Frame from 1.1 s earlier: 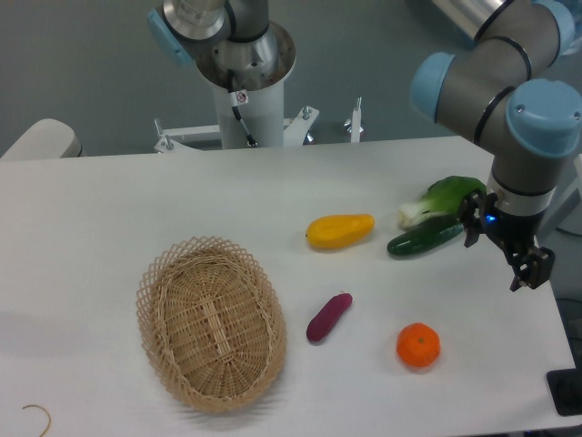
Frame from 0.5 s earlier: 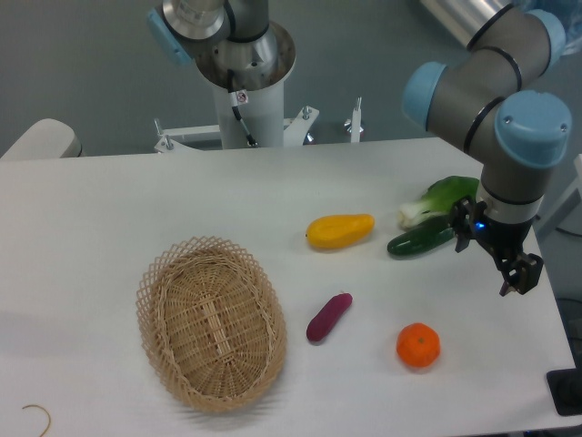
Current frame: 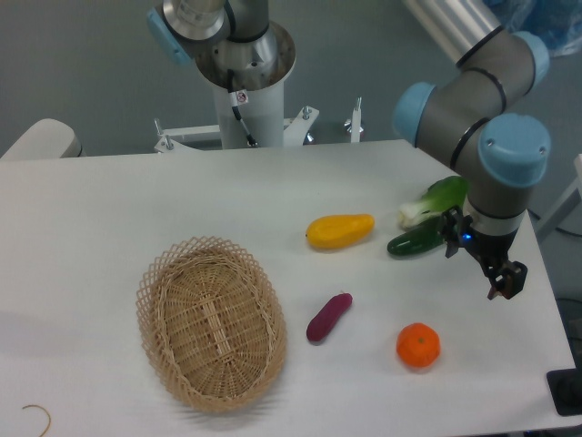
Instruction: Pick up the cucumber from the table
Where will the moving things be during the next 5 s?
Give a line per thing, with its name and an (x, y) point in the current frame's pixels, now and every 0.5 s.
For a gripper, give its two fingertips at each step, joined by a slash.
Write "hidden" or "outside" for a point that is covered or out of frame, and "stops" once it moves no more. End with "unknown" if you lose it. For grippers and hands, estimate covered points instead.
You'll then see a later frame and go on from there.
dark green cucumber: (426, 236) (426, 236) (426, 236) (426, 236) (426, 236) (426, 236) (430, 239) (433, 242) (444, 252) (449, 275) (423, 287)
gripper: (490, 295)/(451, 257) (489, 290)/(454, 253) (472, 272)/(437, 239) (453, 262)/(419, 231) (440, 259)/(406, 228) (440, 262)/(406, 232) (439, 264)/(406, 235) (432, 259)/(415, 243) (439, 261)/(426, 249) (447, 292)/(431, 278) (425, 304)/(407, 290)

